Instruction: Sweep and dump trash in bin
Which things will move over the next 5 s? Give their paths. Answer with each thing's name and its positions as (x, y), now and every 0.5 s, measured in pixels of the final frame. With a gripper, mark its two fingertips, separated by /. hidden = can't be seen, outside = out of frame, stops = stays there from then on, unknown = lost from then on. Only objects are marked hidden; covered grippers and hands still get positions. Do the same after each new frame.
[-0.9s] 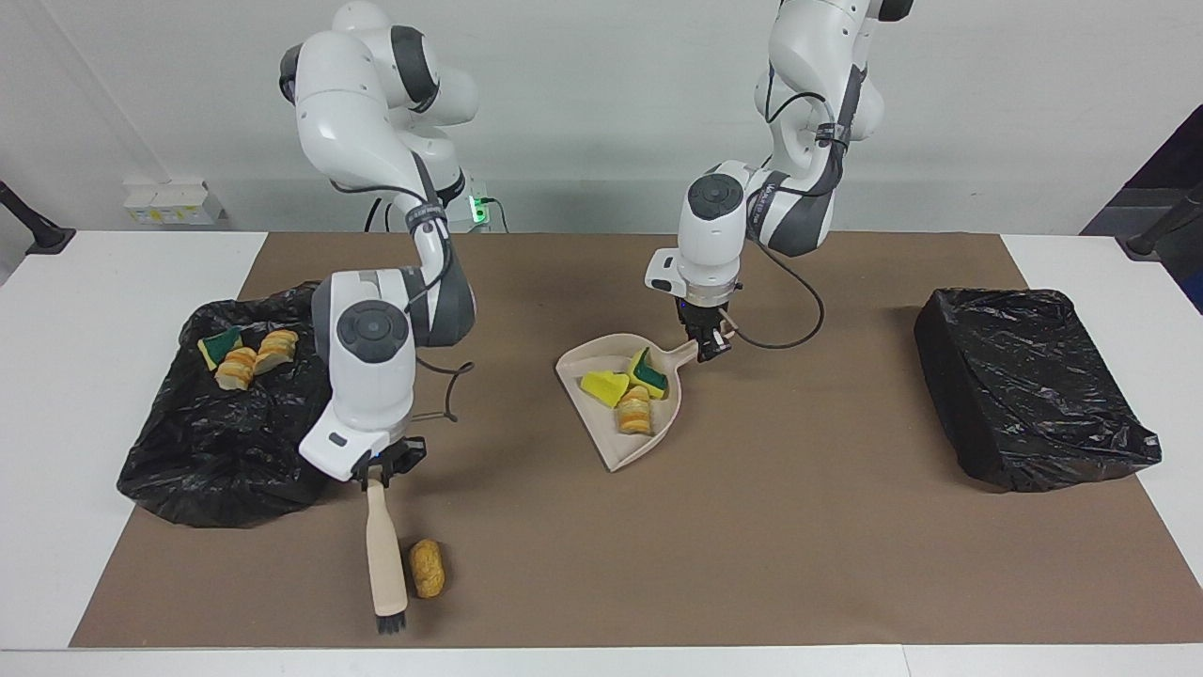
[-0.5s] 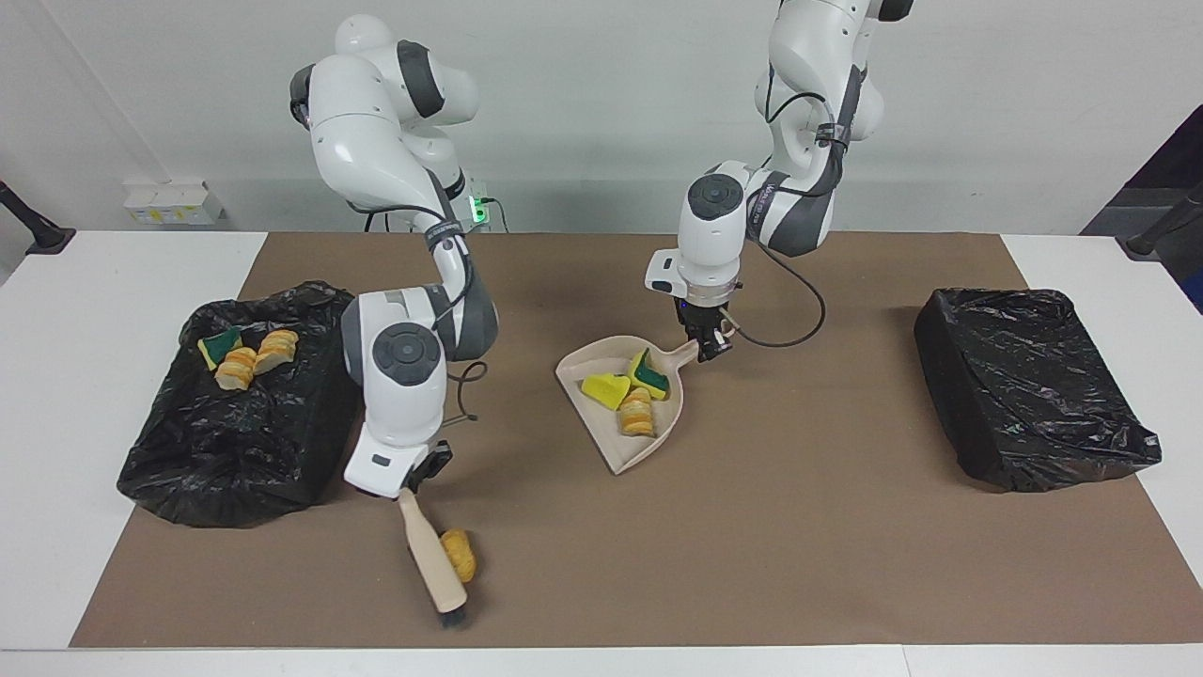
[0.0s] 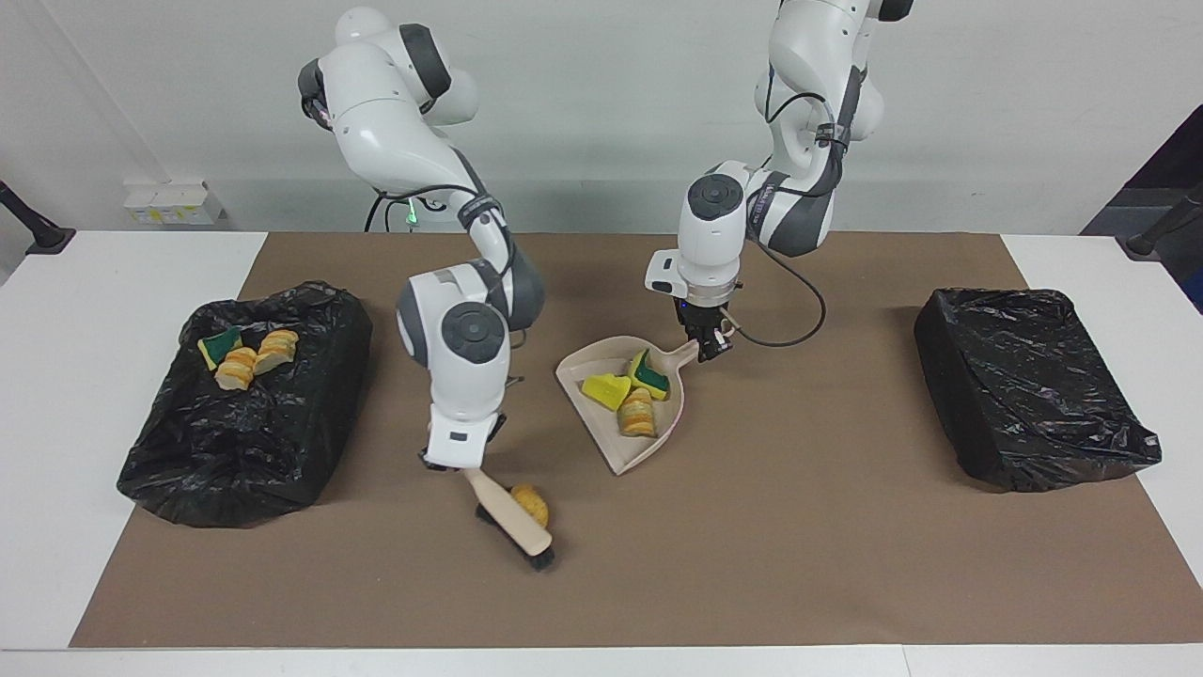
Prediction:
beige hand brush: (504, 512) (585, 437) (599, 405) (578, 373) (597, 341) (641, 313) (642, 295) stops
beige dustpan: (624, 395) (624, 395) (624, 395) (648, 386) (739, 370) (894, 358) (1023, 351) (1097, 337) (1119, 319) (1129, 299) (1048, 324)
golden oval bread roll: (528, 506) hidden (633, 418) (648, 415) (736, 399) (901, 388) (1040, 379) (1098, 367) (1070, 391) (1062, 399) (1062, 399)
striped croissant: (637, 412) (637, 412) (650, 404) (671, 397) (761, 382) (922, 370) (1055, 357) (1117, 344) (1071, 355) (1063, 364) (1064, 365)
yellow sponge: (605, 389) (605, 389) (609, 386) (632, 374) (715, 359) (867, 348) (992, 344) (1052, 335) (1016, 337) (1019, 328) hidden
green and yellow sponge: (647, 374) (647, 374) (637, 363) (659, 354) (742, 340) (887, 327) (1006, 320) (1067, 310) (1058, 311) hidden hidden
robot's left gripper: (692, 347)/(702, 359) (692, 347)/(702, 359) (692, 347)/(702, 359) (713, 351)/(721, 364) (810, 325)/(820, 339) (978, 306)/(993, 320) (1105, 292)/(1127, 302) (1175, 258)/(1197, 268) (1201, 240)/outside outside (1135, 247)/(1155, 258)
robot's right gripper: (457, 465)/(470, 456) (542, 403)/(553, 394) (550, 372)/(561, 364) (521, 321)/(534, 314) (565, 291)/(578, 288) (635, 269)/(648, 268) (627, 266)/(654, 265) (611, 259)/(659, 259) (541, 265)/(595, 270) (441, 258)/(503, 257) (381, 251)/(447, 254)

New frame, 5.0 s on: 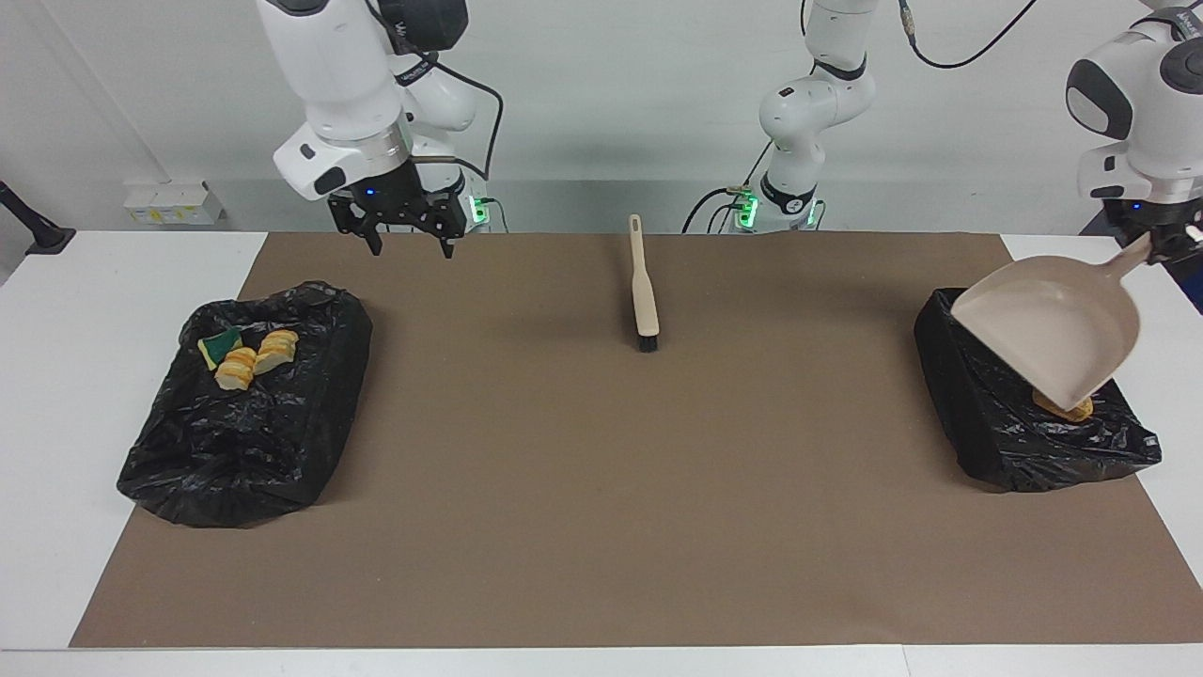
beige dustpan: (1055, 322) (913, 372) (772, 418) (682, 454) (673, 471) stops
robot's left gripper: (1142, 245)/(1162, 256) (968, 294)/(987, 304) (794, 331)/(813, 337) (676, 366)/(694, 368) (661, 385)/(679, 386) (657, 398)/(675, 398) (660, 393)/(708, 392) (770, 331)/(832, 334) (865, 243)/(936, 250) (900, 231)/(974, 240) (907, 219)/(979, 227)
robot's right gripper: (384, 251)/(450, 254) (314, 246)/(380, 255) (272, 238)/(342, 242) (266, 235)/(335, 241) (270, 232)/(339, 237) (268, 232)/(338, 237) (270, 232)/(339, 237) (275, 224)/(343, 229) stops

